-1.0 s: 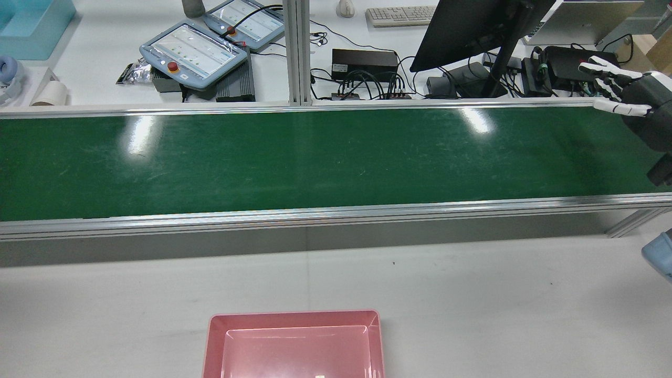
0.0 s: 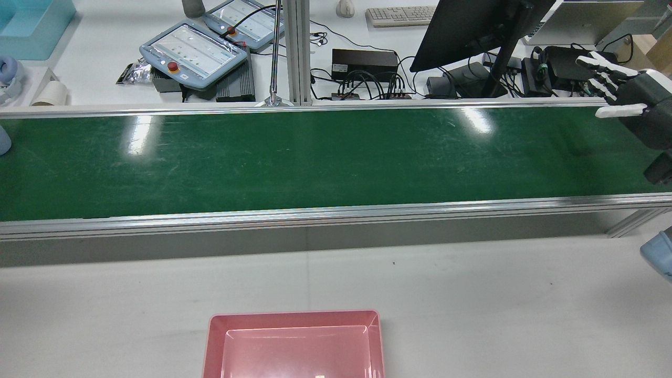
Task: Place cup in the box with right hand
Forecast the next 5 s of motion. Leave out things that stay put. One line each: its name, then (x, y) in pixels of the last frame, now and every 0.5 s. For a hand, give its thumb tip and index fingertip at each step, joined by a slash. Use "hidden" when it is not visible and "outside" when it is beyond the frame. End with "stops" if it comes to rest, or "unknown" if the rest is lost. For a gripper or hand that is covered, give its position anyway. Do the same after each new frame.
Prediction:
blue plastic cup: (0, 127) (49, 125) (97, 124) (147, 121) (201, 119) (256, 118) (310, 118) (364, 116) (413, 115) (459, 114) (505, 113)
right robot hand: (596, 112)/(578, 60) (587, 111)/(570, 64) (578, 111)/(563, 68) (570, 107)/(557, 68) (570, 109)/(554, 69) (568, 111)/(552, 70) (566, 111)/(551, 72) (559, 116)/(543, 77) (554, 122)/(537, 82) (548, 120)/(535, 81) (546, 120)/(533, 82)

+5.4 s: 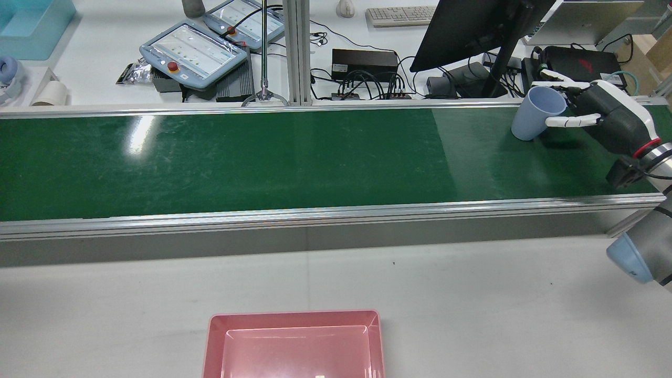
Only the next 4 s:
blue plastic cup: (538, 112) (570, 109) (573, 90) (480, 139) (401, 209) (349, 316) hidden hidden hidden
right robot hand: (546, 122)/(532, 83) (560, 103)/(539, 91) (567, 81)/(540, 72) (471, 143)/(435, 124) (396, 222)/(345, 185) (362, 336)/(285, 262) (394, 307)/(324, 237) (465, 195)/(418, 155) (522, 105)/(495, 88)

